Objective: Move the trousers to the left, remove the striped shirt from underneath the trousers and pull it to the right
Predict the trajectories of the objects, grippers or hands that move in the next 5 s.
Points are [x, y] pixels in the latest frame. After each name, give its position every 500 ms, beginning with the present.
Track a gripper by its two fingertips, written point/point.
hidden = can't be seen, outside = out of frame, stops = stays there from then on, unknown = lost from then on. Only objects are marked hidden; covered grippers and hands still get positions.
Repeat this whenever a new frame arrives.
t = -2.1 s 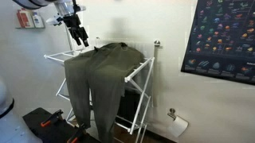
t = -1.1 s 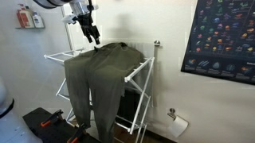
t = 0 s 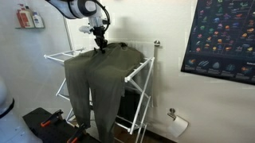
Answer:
olive green trousers: [100, 79] [98, 78] [92, 77] [81, 75] [76, 74] stops
blue striped shirt: hidden hidden [107, 72] [99, 71] [95, 70] stops
gripper: [104, 53]/[103, 52] [101, 54]/[101, 54] [94, 48]/[94, 48] [82, 45]/[81, 45] [74, 45]/[74, 45] [80, 41]/[77, 39] [99, 34]/[93, 29] [114, 44]/[108, 39] [121, 58]/[114, 54] [123, 67]/[115, 64] [120, 66]/[113, 63]

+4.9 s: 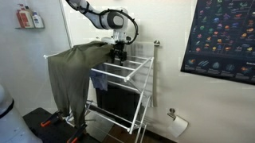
olive green trousers: [76, 73] [75, 73] [75, 74] [75, 75] [75, 75] [75, 75] [75, 74] [76, 74] [78, 74] [81, 75] [85, 74]
blue striped shirt: [95, 70] [95, 70] [95, 70] [95, 69] [95, 69] [96, 68] [97, 68] [100, 68] [103, 67] [107, 64] [110, 56]
gripper: [121, 66]/[113, 63] [116, 67]/[109, 63] [108, 67]/[103, 61] [104, 63]/[100, 56] [102, 61]/[98, 55] [100, 57]/[99, 56] [100, 57]/[99, 57] [106, 56]/[106, 56] [110, 55]/[110, 55] [112, 43]/[112, 43] [108, 26]/[108, 26]

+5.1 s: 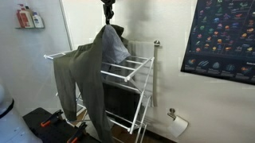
blue striped shirt: [110, 55] [113, 51] [121, 47] [126, 53] [128, 59] [126, 68] [126, 70] [126, 70] [126, 70] [125, 70] [123, 70]
gripper: [108, 24]/[108, 24] [111, 17]/[111, 17] [122, 8]/[122, 8] [132, 16]/[132, 16] [147, 26]/[147, 26] [154, 32]/[153, 32] [142, 31]/[138, 30] [123, 43]/[120, 41] [114, 53]/[110, 49] [108, 56]/[105, 54] [96, 51]/[95, 51]

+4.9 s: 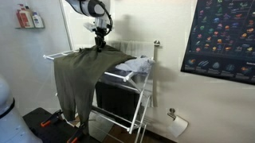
olive green trousers: [84, 73] [78, 73] [76, 73] stops
blue striped shirt: [125, 70] [118, 68] [116, 71] stops
gripper: [99, 52]/[99, 51] [88, 49]/[88, 49] [85, 46]/[84, 45] [97, 46]/[93, 44] [119, 41]/[112, 41] [121, 55]/[116, 53] [120, 63]/[117, 62] [120, 63]/[120, 63] [122, 54]/[118, 53] [129, 58]/[123, 56] [134, 68]/[129, 66]

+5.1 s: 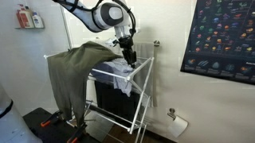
blue striped shirt: [115, 73] [115, 72] [119, 68] [124, 54] [131, 39] [136, 39] [139, 49] [140, 60] [139, 67] [135, 77] [134, 79]
gripper: [134, 68]/[130, 66] [132, 66]/[132, 66] [136, 51]/[135, 51] [142, 23]/[141, 23] outside outside outside [155, 23]/[155, 23] [158, 42]/[157, 42] [174, 44]/[171, 48] [165, 31]/[159, 36]

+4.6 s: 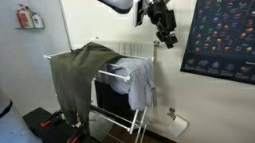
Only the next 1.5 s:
gripper: [175, 42]/[171, 47] [158, 28]/[153, 33] [119, 23]/[115, 24] [101, 25]/[95, 24]

